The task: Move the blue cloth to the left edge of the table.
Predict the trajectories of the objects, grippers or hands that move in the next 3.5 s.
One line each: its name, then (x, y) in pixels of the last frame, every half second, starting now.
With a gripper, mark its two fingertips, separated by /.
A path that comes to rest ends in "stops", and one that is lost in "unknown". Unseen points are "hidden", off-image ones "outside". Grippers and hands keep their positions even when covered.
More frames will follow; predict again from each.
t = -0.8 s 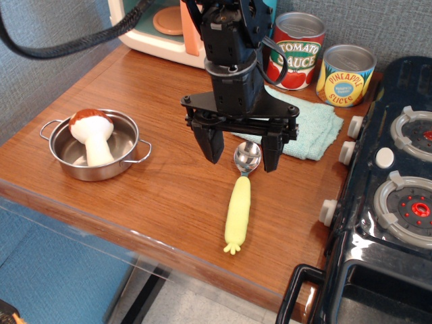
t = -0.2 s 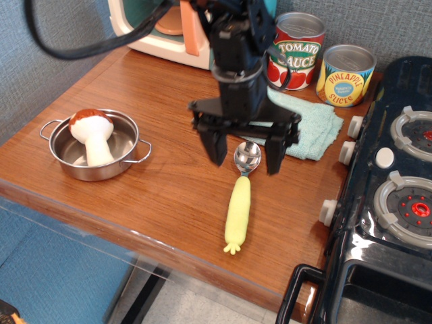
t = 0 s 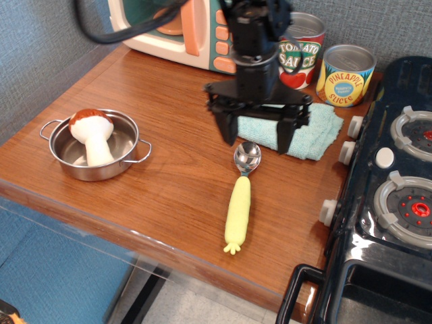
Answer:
light blue folded cloth: (288, 124) (288, 124) (290, 120) (260, 111) (231, 103) (191, 96) (143, 92) (105, 88)
black robot gripper: (230, 145)/(282, 154) (267, 119)/(313, 128) (277, 115)/(318, 125) (249, 105)/(287, 116) (222, 96)/(257, 107) (185, 78)/(218, 88) (142, 54)/(174, 64) (108, 34)/(139, 44)

